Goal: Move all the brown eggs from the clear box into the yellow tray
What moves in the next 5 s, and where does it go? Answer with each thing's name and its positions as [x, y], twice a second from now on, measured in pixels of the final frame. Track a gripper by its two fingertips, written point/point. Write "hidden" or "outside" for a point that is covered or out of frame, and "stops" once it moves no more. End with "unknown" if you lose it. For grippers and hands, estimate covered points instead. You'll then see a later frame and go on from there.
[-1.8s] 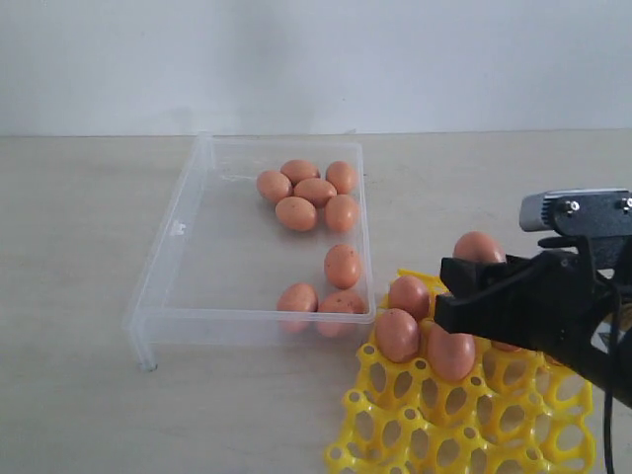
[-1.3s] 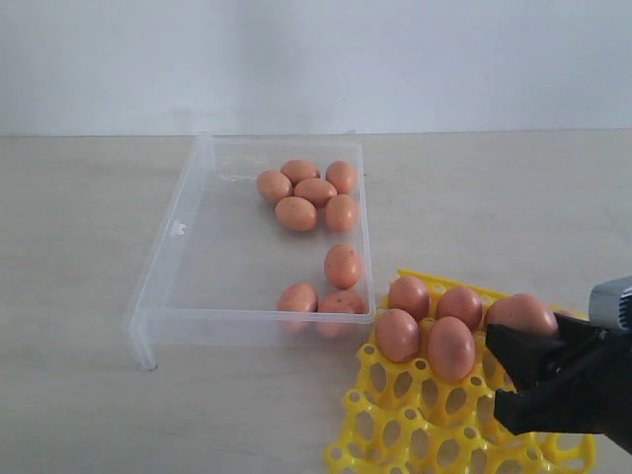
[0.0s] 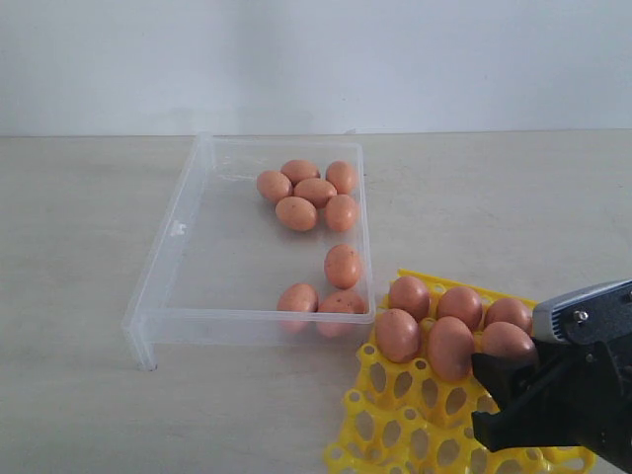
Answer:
brown egg: [509, 347] [509, 347] [508, 350] [505, 366] stops
robot's right gripper: [477, 362]/[520, 347] [477, 363]/[519, 347] [477, 363]/[519, 347] [463, 369]/[527, 344] [468, 259]/[540, 234] [444, 235]/[445, 235] [311, 179]/[312, 178] [228, 217]/[249, 176] [261, 234]/[278, 192] [279, 236]/[296, 197] [294, 230]/[315, 208]

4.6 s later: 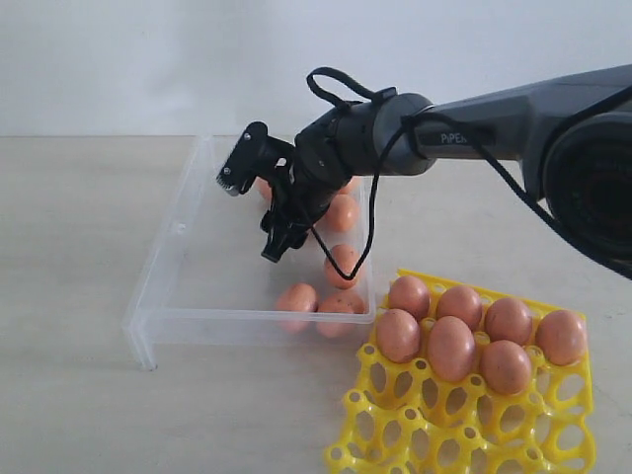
brown egg: hidden hidden [233, 180] [236, 217] hidden hidden hidden [578, 348] [559, 361] [558, 362] [559, 378]
robot's right gripper: [279, 235]/[298, 197] [294, 231]/[315, 209] [240, 191]/[272, 182] [152, 197]/[188, 214] outside outside [572, 320]/[621, 325] [563, 360]/[611, 354] [530, 367]/[575, 354] [528, 376]/[575, 363] [518, 380]/[581, 366]

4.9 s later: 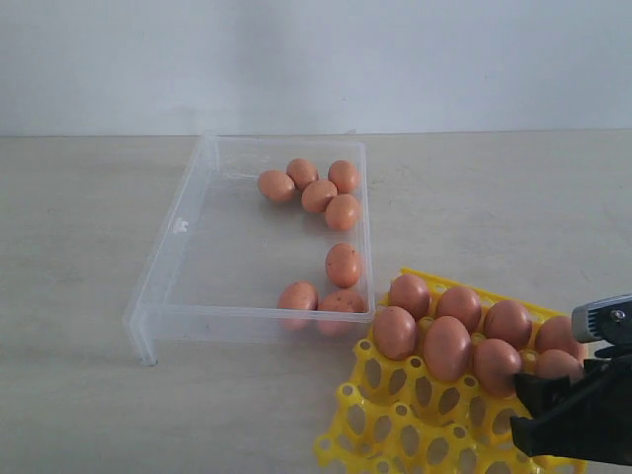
brown egg: [498, 366] [498, 366] [498, 366] [498, 366] [501, 362] [503, 358] [505, 354] stops
brown egg: [559, 376] [561, 384] [561, 384] [561, 383] [562, 374] [563, 367] hidden hidden [563, 359] stops
yellow egg tray: [463, 390] [463, 390] [463, 390] [463, 390] [467, 388] [470, 386] [474, 384] stops
robot's right gripper: [519, 383]/[582, 368] [492, 205]/[559, 200] [456, 213]/[457, 212] [614, 394]/[614, 394] [575, 390]/[576, 390] [558, 381]/[558, 381] [549, 367]/[549, 366] [437, 142]/[437, 142] [361, 223]/[361, 223] [283, 233]/[287, 231] [294, 246]/[334, 229]

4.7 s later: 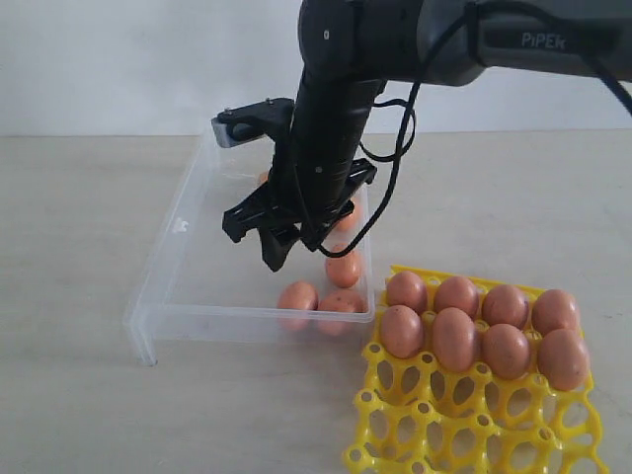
brown egg: [344, 266] [344, 266] [324, 260] [320, 262] [298, 267] [314, 251] [327, 235] [304, 235] [282, 235] hidden hidden
brown egg: [297, 305] [297, 305] [296, 306] [275, 291] [267, 288] [264, 300] [264, 311] [273, 310] [283, 309] [298, 302] [308, 294]
robot's right gripper: [272, 262]/[304, 245] [301, 259]/[341, 241] [306, 276]/[346, 262] [301, 293]/[341, 280] [277, 252]/[318, 238] [267, 255]/[307, 242] [293, 244]/[326, 222] [311, 251]/[340, 225] [296, 255]/[325, 240] [163, 204]/[202, 196] [240, 245]/[284, 232]

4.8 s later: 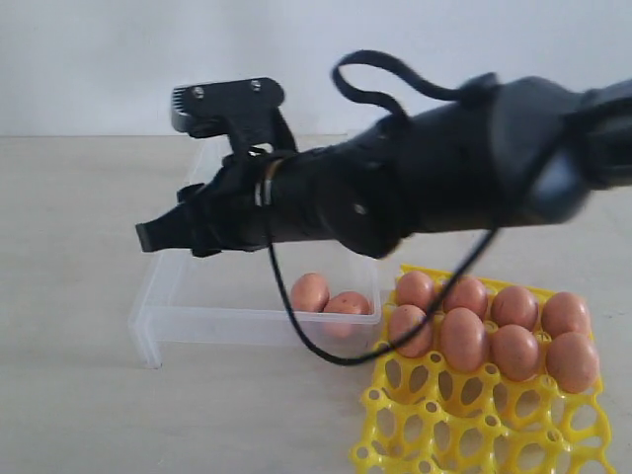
brown egg: hidden hidden [424, 321] [564, 130] [473, 282] [429, 295] [393, 311] [389, 342] [393, 358] [400, 368] [406, 375]
robot's right gripper: [179, 224]/[221, 211] [349, 366]/[388, 340] [360, 356]/[397, 327] [514, 137]/[564, 139] [444, 300]/[486, 269] [408, 303]/[450, 290] [362, 327]/[400, 306] [361, 360]/[397, 334] [375, 383]/[408, 351] [371, 388]/[413, 346] [395, 206]/[455, 185]

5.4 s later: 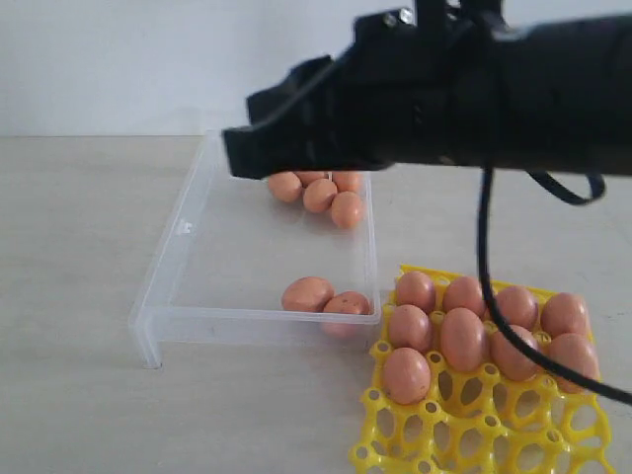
brown egg: [307, 296] [307, 296] [307, 296] [307, 296] [307, 296] [307, 296] [307, 296] [306, 297] [304, 294] [280, 298] [262, 284]
robot's right gripper: [255, 112]/[278, 104] [357, 324]/[357, 324] [419, 354]/[419, 354] [361, 266]/[361, 266] [305, 298]/[305, 287] [256, 253]/[259, 196] [309, 279]/[315, 230] [303, 287]/[304, 238] [309, 319]/[309, 272] [288, 316]/[293, 281] [228, 244]/[261, 231]

